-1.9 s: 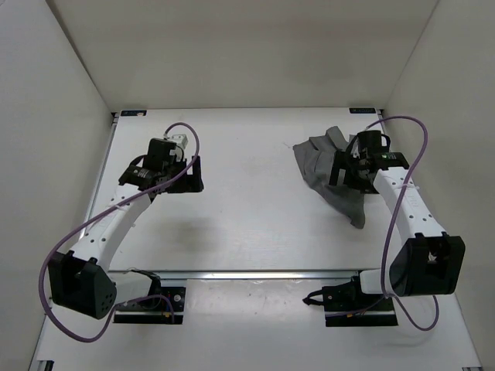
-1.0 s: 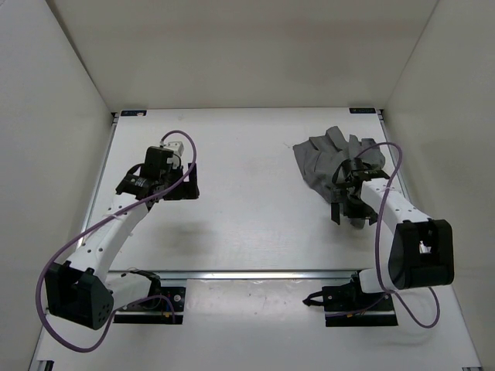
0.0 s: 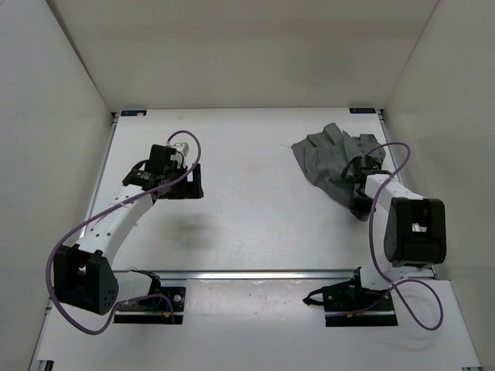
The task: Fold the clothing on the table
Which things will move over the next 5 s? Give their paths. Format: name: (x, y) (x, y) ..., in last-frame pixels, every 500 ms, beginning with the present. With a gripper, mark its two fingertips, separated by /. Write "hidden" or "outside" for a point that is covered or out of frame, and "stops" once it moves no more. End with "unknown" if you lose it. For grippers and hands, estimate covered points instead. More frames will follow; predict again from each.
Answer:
grey pleated skirt: (335, 164) (335, 151) (283, 161) (252, 176) (262, 196) (263, 198) (262, 196) (257, 183) (247, 161) (249, 117) (248, 163)
robot's left gripper: (177, 194)/(203, 194) (188, 190)/(212, 190) (201, 181)/(221, 179) (208, 190)/(228, 188) (236, 231)/(257, 229) (248, 242)/(266, 236) (260, 238)/(261, 238) (214, 196)/(214, 196) (200, 198)/(200, 198) (190, 49)/(190, 49) (199, 212)/(199, 212)
robot's right gripper: (358, 215)/(358, 215) (326, 164)/(326, 164) (267, 111)/(267, 111) (322, 193)/(322, 193) (323, 203)/(323, 203) (323, 203)/(323, 203) (326, 201)/(326, 201) (326, 183)/(326, 183) (310, 195)/(310, 195) (333, 65)/(333, 65) (324, 212)/(324, 212)

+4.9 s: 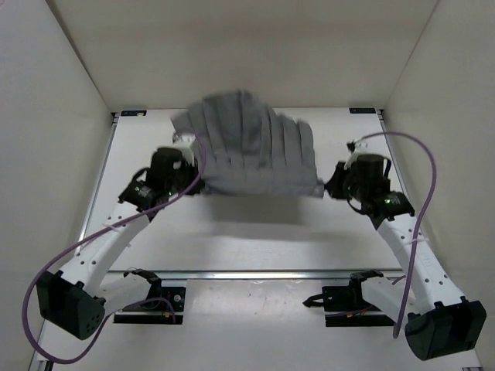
grey pleated skirt: (249, 148) (245, 214) (245, 215) (245, 215) (245, 215) (248, 187) (246, 162) (255, 87) (259, 182) (261, 209) (270, 183)
robot's left gripper: (202, 181)/(202, 181) (195, 227)/(195, 227) (208, 223)/(208, 223) (207, 222)/(207, 222) (203, 225)/(204, 225) (206, 214)/(206, 214) (216, 203)/(216, 203) (194, 77)/(194, 77) (202, 212)/(203, 212) (199, 220)/(199, 220) (219, 171)/(219, 171)
robot's right gripper: (327, 185)/(327, 185) (317, 225)/(317, 225) (287, 240)/(301, 240) (276, 266)/(289, 266) (278, 279)/(282, 278) (296, 199)/(296, 199) (297, 200)/(297, 201) (311, 77)/(312, 77) (310, 218)/(311, 218) (307, 225)/(307, 225) (317, 204)/(318, 204)

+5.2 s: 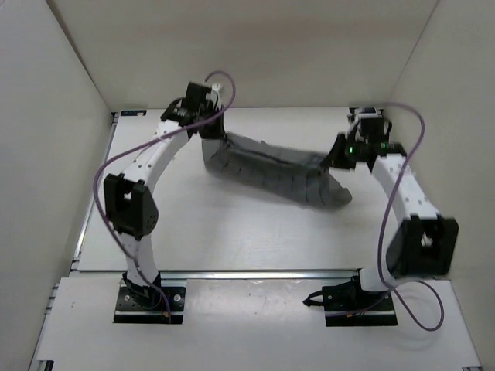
grey pleated skirt: (275, 170) (265, 122) (258, 198) (251, 209) (247, 195) (247, 193) (247, 193) (247, 193) (252, 189) (260, 184) (258, 188)
robot's left gripper: (225, 135)/(225, 135) (201, 73)/(201, 73) (201, 212)/(201, 212) (202, 212)/(202, 212) (192, 185)/(214, 179) (207, 183)/(207, 183) (199, 195)/(199, 195) (200, 198)/(200, 198) (214, 193)/(214, 193) (237, 194)/(237, 194) (243, 193)/(243, 193)
robot's right gripper: (322, 163)/(322, 163) (330, 89)/(331, 89) (311, 226)/(311, 226) (307, 215)/(307, 215) (294, 174)/(309, 179) (301, 183)/(319, 187) (305, 193)/(325, 198) (303, 193)/(313, 195) (302, 191)/(302, 191) (282, 155)/(282, 155) (247, 184)/(247, 184)

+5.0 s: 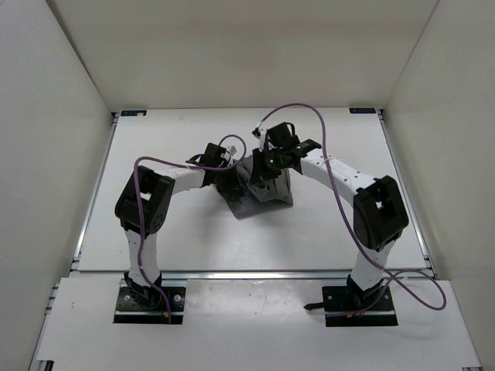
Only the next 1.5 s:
robot's left gripper: (243, 193)/(243, 193) (230, 196)/(236, 194) (203, 164)/(207, 163) (239, 196)/(239, 196)
robot's right gripper: (251, 182)/(251, 182) (229, 187)/(240, 185) (263, 154)/(264, 154) (267, 185)/(267, 185)

